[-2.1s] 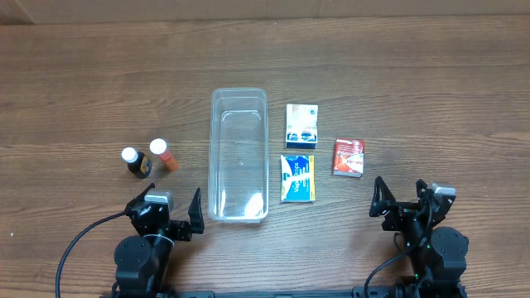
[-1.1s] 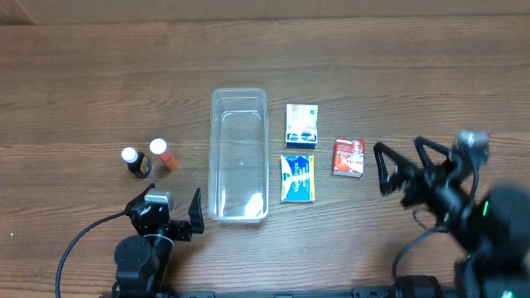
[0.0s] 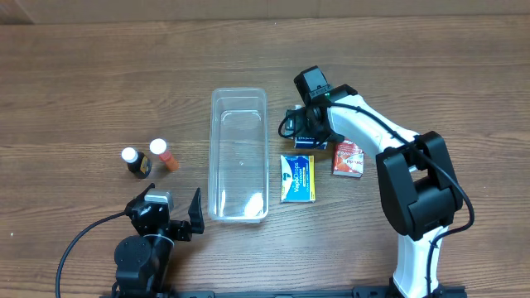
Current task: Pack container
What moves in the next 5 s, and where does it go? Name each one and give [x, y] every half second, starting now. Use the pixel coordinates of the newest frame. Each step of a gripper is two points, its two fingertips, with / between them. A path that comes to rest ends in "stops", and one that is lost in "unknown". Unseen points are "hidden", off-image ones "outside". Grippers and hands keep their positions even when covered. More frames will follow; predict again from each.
white and blue Hansaplast box: [310, 127] [314, 120] [281, 118] [234, 130] [234, 130] [234, 130] hidden [230, 130] stops
blue and yellow VapoDrops box: [297, 178] [297, 178] [297, 178] [297, 178] [297, 178] [307, 176] [237, 146] [234, 174] stops
red medicine box: [349, 157] [349, 158] [349, 158] [349, 158] [349, 158] [349, 158] [349, 158] [349, 158] [349, 158] [326, 131] [269, 106]
robot's right gripper: [295, 135]/[331, 135] [301, 128]/[335, 127] [247, 114]/[273, 110] [224, 137]/[259, 130] [286, 172]/[325, 170] [298, 187]/[324, 185] [228, 158]/[257, 151] [219, 178]/[255, 172] [333, 138]/[374, 146] [339, 168]/[366, 172] [223, 132]/[252, 126]

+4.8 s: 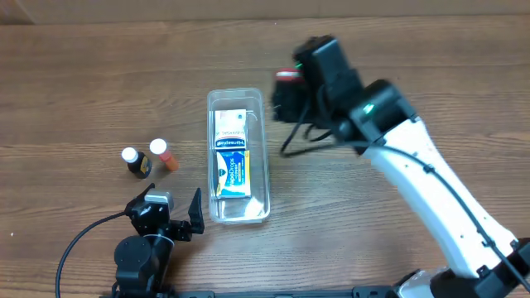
red medicine box: [291, 91] [237, 128] [229, 135] stops
robot's left gripper: [154, 188]/[196, 190] [154, 188]/[196, 190] [154, 187]/[196, 190] [129, 181]/[175, 173] [85, 163]/[126, 136] [119, 161]/[136, 151] [118, 162]/[141, 153] [124, 158]/[143, 150] [124, 165]/[147, 155] [124, 157]/[131, 154] [176, 80]/[185, 76]
robot's right gripper: [275, 104]/[306, 103] [217, 142]/[249, 134] [333, 78]/[378, 89] [371, 86]/[412, 106] stops

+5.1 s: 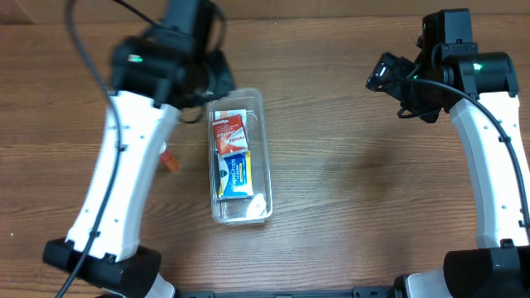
orange tube with white cap: [164, 155] [164, 155] [164, 155] [164, 155] [166, 150] [175, 130] [198, 117] [253, 137] [256, 154] stops
robot's left gripper: [204, 85]/[213, 82] [240, 121]/[246, 115] [243, 122]/[259, 109] [163, 114]/[200, 100] [141, 149]/[178, 138] [157, 152]/[166, 150] [188, 110]/[199, 109] [243, 134]/[254, 133] [238, 135]/[263, 134] [66, 149]/[115, 140] [122, 169]/[174, 158]

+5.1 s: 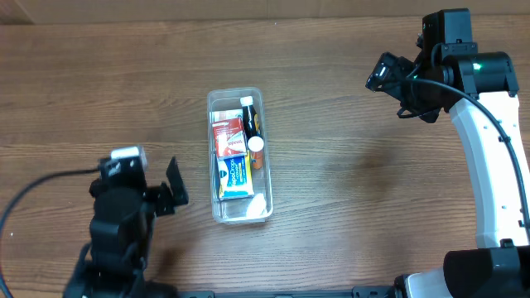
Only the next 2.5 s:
robot's left gripper: [122, 167]/[173, 158] [149, 204]/[191, 202] [152, 209]/[193, 207] stops
robot's right gripper: [370, 86]/[411, 106] [370, 86]/[411, 106] [371, 86]/[413, 105] [389, 171]/[432, 178] stops

